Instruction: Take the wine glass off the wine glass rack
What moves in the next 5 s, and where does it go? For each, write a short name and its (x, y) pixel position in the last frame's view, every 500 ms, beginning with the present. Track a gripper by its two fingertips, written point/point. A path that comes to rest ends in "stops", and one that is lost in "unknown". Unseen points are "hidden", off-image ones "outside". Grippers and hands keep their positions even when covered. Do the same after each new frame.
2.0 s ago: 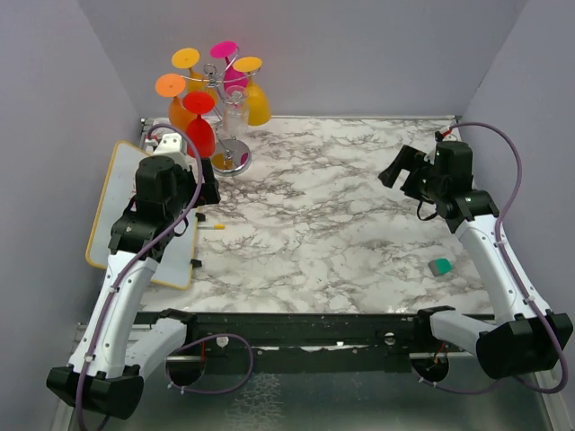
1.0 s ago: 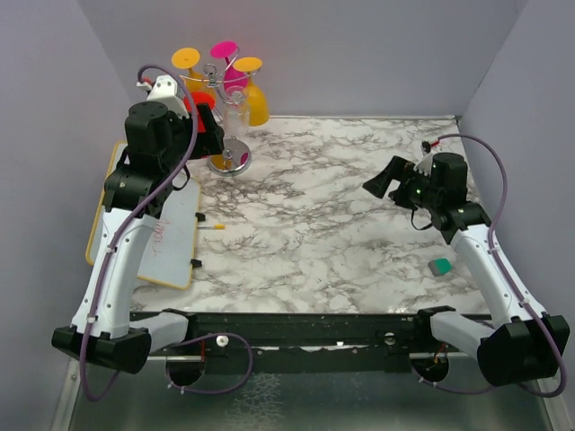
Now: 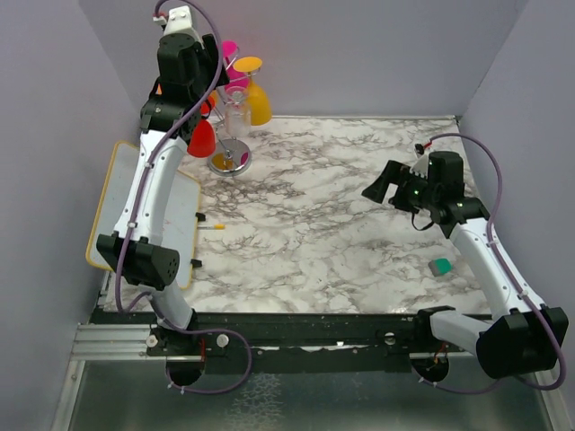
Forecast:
clear wine glass: (237, 113) (236, 113) (237, 113) (240, 114) (238, 113) (239, 114) (240, 115) (242, 119) stops
pink wine glass: (232, 70) (232, 70) (234, 70) (236, 71) (235, 70) (236, 71) (239, 71) stops
yellow wine glass: (254, 95) (254, 95) (255, 95) (257, 95) (256, 95) (257, 96) (259, 97) (263, 99) stops
robot's left gripper: (197, 68)/(219, 62) (176, 61)/(199, 58) (200, 67)/(221, 66) (208, 70)/(222, 71) (207, 70)/(223, 71) (210, 71)/(220, 71) (213, 71)/(223, 72) (221, 73)/(230, 73) stops

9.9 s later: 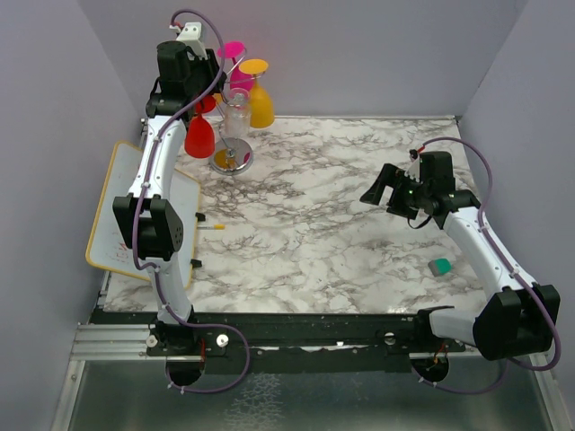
clear wine glass: (237, 114) (241, 116) (243, 117) (255, 117) (263, 116) (259, 115) stops
red wine glass: (200, 129) (203, 130) (206, 131) (221, 138) (231, 143) (228, 142) stops
orange wine glass: hidden hidden (186, 106) (194, 118) (200, 127) (197, 129) stops
pink wine glass: (239, 70) (241, 71) (243, 72) (235, 79) (230, 84) stops
robot's left gripper: (214, 73)/(223, 73) (217, 74)/(226, 74) (219, 76)/(228, 75) (221, 75)/(228, 74) (215, 42)/(215, 42) (214, 62)/(222, 63) (212, 60)/(228, 67) (225, 66)/(242, 74) (245, 83)/(264, 89) (241, 86)/(261, 88) (245, 92)/(262, 91)

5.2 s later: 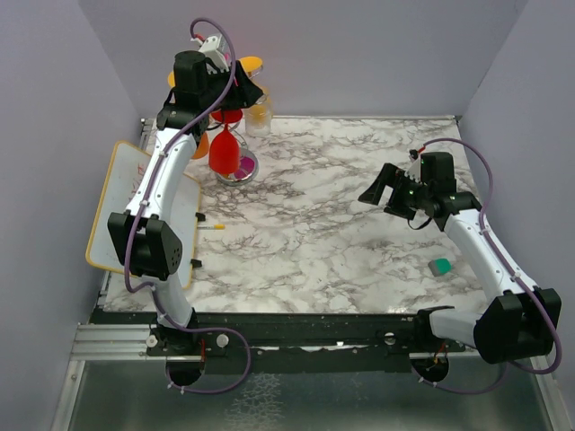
robot's left gripper: (248, 92)/(261, 91) (251, 92)/(260, 90) (255, 90)/(258, 90) (252, 88)/(255, 87) (248, 86)/(250, 85) (252, 88)/(254, 87) stops
robot's right gripper: (361, 198)/(385, 209) (361, 199)/(385, 210) (361, 199)/(385, 210) (361, 199)/(385, 210) (361, 199)/(385, 210) (361, 200)/(384, 211) (361, 200)/(384, 211) (345, 168)/(360, 180) (277, 91)/(285, 103) (268, 95)/(271, 101) (268, 98)/(269, 100)

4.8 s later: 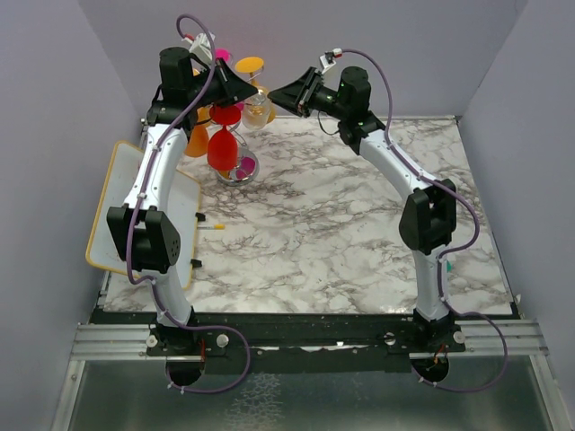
robot's right gripper: (267, 96)/(269, 100) (268, 99)/(268, 99) (267, 97)/(267, 97) (268, 97)/(268, 97) (266, 96)/(269, 103) (269, 103)/(274, 111) (267, 90)/(271, 97) (266, 98)/(270, 105) (259, 106)/(261, 108) (260, 107)/(261, 108) (263, 102)/(263, 103)

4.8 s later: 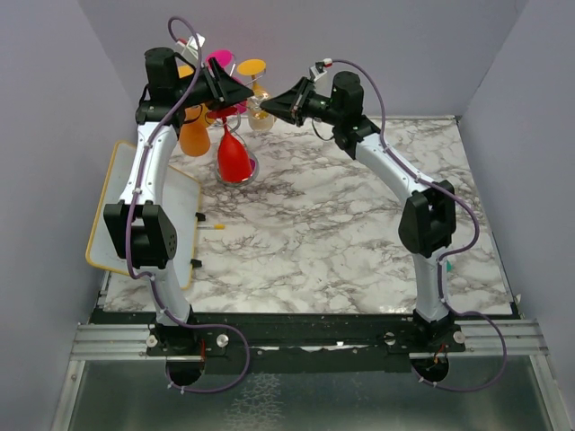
clear wine glass: (261, 113) (259, 114) (259, 115) (264, 115) (273, 115) (280, 117) (288, 123) (292, 127) (288, 127) (286, 125) (288, 121)
chrome wine glass rack: (230, 130) (230, 130) (230, 131) (232, 132) (235, 134) (243, 135) (254, 138) (260, 140) stops
red wine glass: (231, 149) (226, 146) (223, 145) (228, 147) (238, 148) (243, 148) (248, 150) (252, 154) stops
orange wine glass: (193, 129) (193, 130) (193, 131) (195, 132) (203, 139) (211, 138) (219, 136) stops
pink wine glass: (230, 84) (230, 84) (230, 85) (230, 86) (227, 89) (237, 88) (255, 89) (263, 91) stops
yellow wine glass: (259, 94) (260, 94) (261, 94) (260, 95) (259, 96) (269, 97) (284, 102) (291, 105) stops
robot's right gripper: (262, 106)/(263, 107) (263, 100)/(263, 102) (263, 103)/(263, 104) (267, 102)/(267, 104) (273, 101)/(274, 103) (279, 104)/(280, 106) (289, 111)/(289, 112) (294, 115)/(294, 116) (290, 117)/(290, 118) (284, 119)/(284, 120) (282, 110)/(282, 111)

